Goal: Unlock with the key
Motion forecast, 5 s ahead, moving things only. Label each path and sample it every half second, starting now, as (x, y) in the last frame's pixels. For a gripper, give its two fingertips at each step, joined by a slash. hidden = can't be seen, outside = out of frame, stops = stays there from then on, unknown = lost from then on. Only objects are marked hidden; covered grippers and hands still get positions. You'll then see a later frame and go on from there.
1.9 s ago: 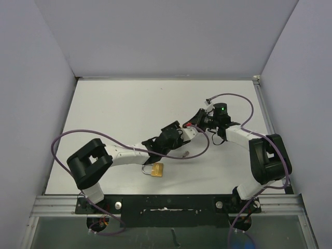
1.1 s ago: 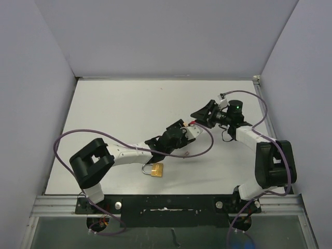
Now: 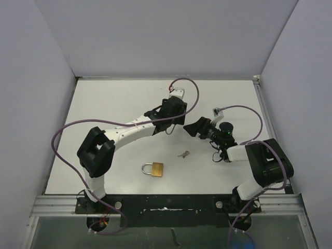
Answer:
small brass padlock with long shackle: (173, 125) (173, 124) (173, 123) (173, 123) (173, 123) (168, 123) (150, 121) (142, 117) (143, 115) (149, 113) (153, 113)
robot's left gripper: (171, 115)/(182, 117) (172, 114)/(182, 115) (171, 112)/(182, 113) (171, 112)/(181, 113) (173, 114)/(183, 115) (171, 114)/(181, 114) (149, 112)/(159, 112) (140, 108)/(150, 108) (142, 105)/(151, 105) (151, 109)/(160, 110) (155, 108)/(164, 110)
robot's right gripper: (184, 127)/(194, 128) (177, 128)/(188, 128) (174, 132)/(190, 128) (179, 131)/(197, 128) (173, 130)/(190, 126) (172, 130)/(189, 126) (186, 125)/(205, 123) (194, 126)/(213, 125) stops

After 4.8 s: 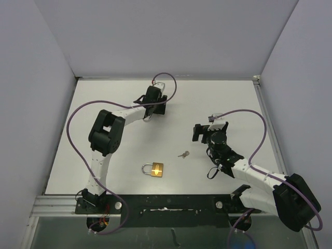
small silver keys on a ring: (184, 154) (184, 154) (184, 154) (184, 154) (184, 154) (184, 154) (184, 154) (184, 154) (186, 154) (189, 154) (191, 153)
robot's left gripper: (154, 108)/(163, 110) (156, 109)/(164, 112) (154, 109)/(168, 113) (150, 102)/(166, 106) (156, 125)/(172, 131) (143, 134)/(160, 139) (140, 138)/(157, 142) stops
robot's right gripper: (195, 127)/(213, 126) (195, 128)/(213, 126) (195, 128)/(213, 127) (193, 129)/(211, 128) (185, 141)/(201, 138) (182, 148)/(195, 144) (182, 153)/(190, 150) (183, 154)/(190, 152) (185, 150)/(188, 149) (189, 147)/(189, 147) (189, 147)/(192, 146)

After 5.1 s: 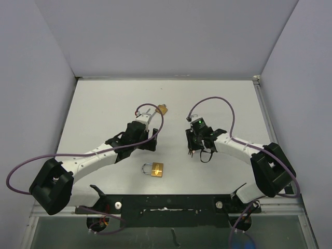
small silver keys on a ring: (191, 153) (191, 153) (191, 150) (189, 137) (185, 133) (181, 132) (181, 131) (181, 132) (181, 134) hidden hidden
robot's left gripper: (140, 139)/(156, 143) (140, 139)/(156, 143) (139, 139)/(156, 144) (146, 140)/(161, 145) (164, 135)/(174, 141) (174, 130)/(182, 138) (182, 131)/(183, 132) (182, 134)/(182, 135) (183, 138)/(183, 139) (184, 139)/(184, 139) (181, 133)/(186, 144)
robot's right gripper: (189, 147)/(193, 146) (188, 148)/(192, 147) (190, 150)/(192, 149) (189, 134)/(190, 134) (183, 128)/(184, 128) (180, 127)/(181, 127) (181, 128)/(181, 127) (182, 128)/(185, 127) (183, 132)/(189, 130) (181, 133)/(184, 132) (182, 133)/(183, 133)

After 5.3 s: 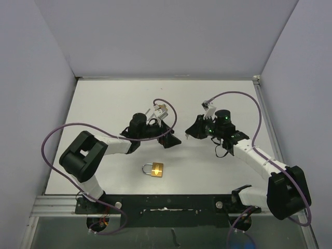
robot's left gripper: (175, 132)/(181, 142) (174, 133)/(183, 142) (182, 133)/(186, 137) (183, 133)/(187, 138) (186, 132)/(188, 135) (188, 134)/(188, 134) (185, 134)/(186, 135) (184, 136)/(185, 136) (185, 135)/(186, 136) (187, 133)/(188, 134) (186, 133)/(190, 137)

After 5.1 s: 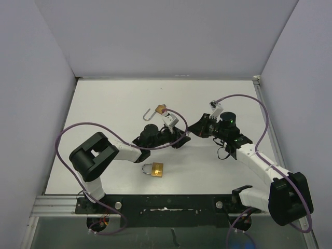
robot's left gripper: (186, 134)/(190, 138) (187, 136)/(189, 138) (188, 136)/(188, 137) (187, 135)/(188, 136) (186, 133)/(190, 137) (189, 133)/(189, 134) (187, 135)/(187, 136) (185, 135)/(185, 135) (182, 136)/(182, 136) (184, 135)/(184, 136) (185, 137)/(186, 138)

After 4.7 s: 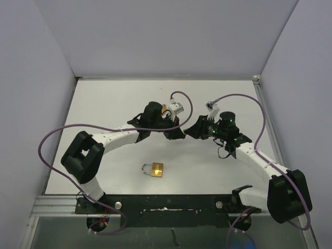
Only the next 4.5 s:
robot's right gripper: (185, 131)/(189, 131) (186, 131)/(187, 131) (186, 130)/(187, 130) (186, 129)/(187, 129) (188, 129)/(192, 129) (194, 127)/(198, 126) (191, 128)/(195, 127) (191, 129)/(193, 128) stops

